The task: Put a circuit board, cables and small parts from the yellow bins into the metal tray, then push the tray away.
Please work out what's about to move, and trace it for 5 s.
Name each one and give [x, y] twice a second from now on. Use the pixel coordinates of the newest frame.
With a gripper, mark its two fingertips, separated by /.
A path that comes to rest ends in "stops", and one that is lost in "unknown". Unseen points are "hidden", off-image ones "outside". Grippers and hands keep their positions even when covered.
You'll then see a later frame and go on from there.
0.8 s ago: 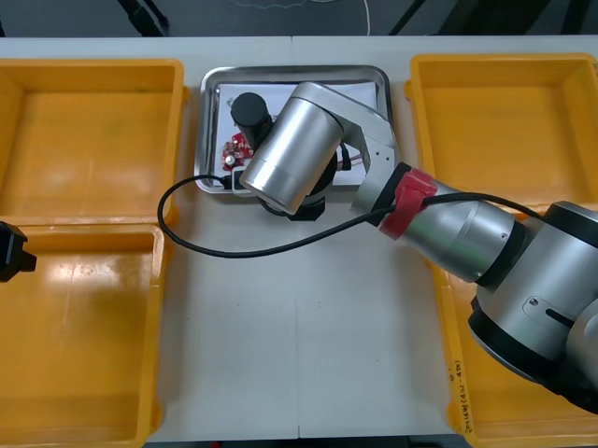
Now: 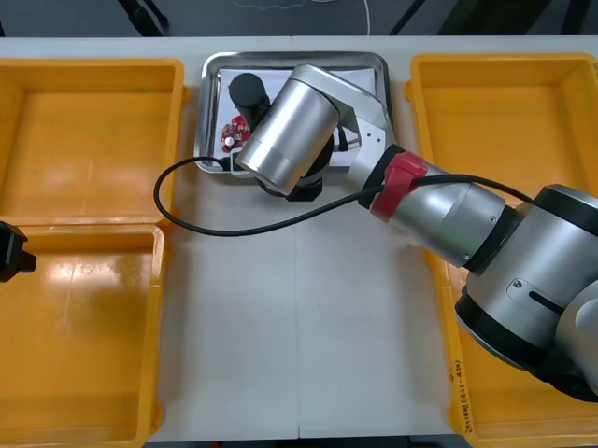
robot's right gripper: [299, 175]/[299, 168] [302, 167]/[302, 160] [301, 166]/[301, 159] [302, 172]/[300, 148] [300, 175]/[300, 149] [287, 185]/[289, 158] [324, 195]/[338, 170] [382, 219]/[404, 201] [446, 241]/[475, 232] [489, 259]/[520, 253] [513, 271]/[546, 268]

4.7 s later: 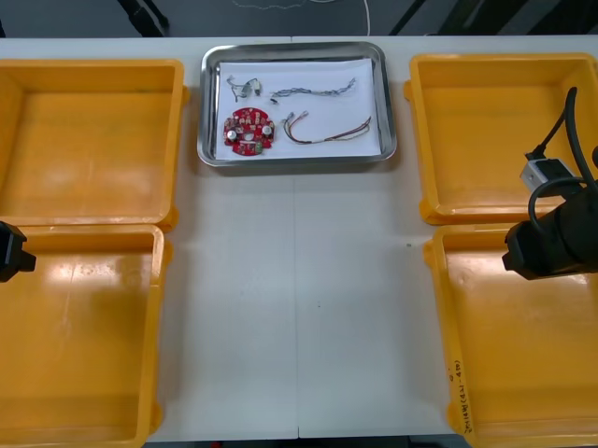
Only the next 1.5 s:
robot's right gripper: [502, 266]/[534, 262] [518, 268]/[551, 266] stops

